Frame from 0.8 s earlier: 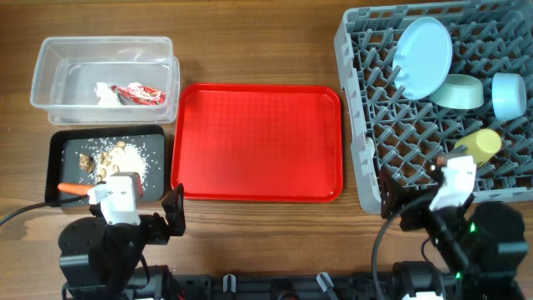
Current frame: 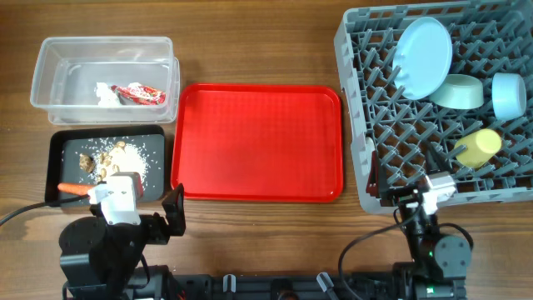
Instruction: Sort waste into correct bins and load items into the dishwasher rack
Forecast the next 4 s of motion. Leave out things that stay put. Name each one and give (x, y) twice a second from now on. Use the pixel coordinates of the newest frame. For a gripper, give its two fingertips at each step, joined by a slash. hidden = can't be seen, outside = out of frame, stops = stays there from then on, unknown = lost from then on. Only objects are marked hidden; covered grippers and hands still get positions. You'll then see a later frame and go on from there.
robot's left gripper: (133, 185)/(180, 185) (133, 185)/(181, 185) (133, 185)/(181, 185) (133, 185)/(181, 185) (135, 181)/(182, 183) (139, 153)/(185, 158) (144, 156)/(188, 161) stops

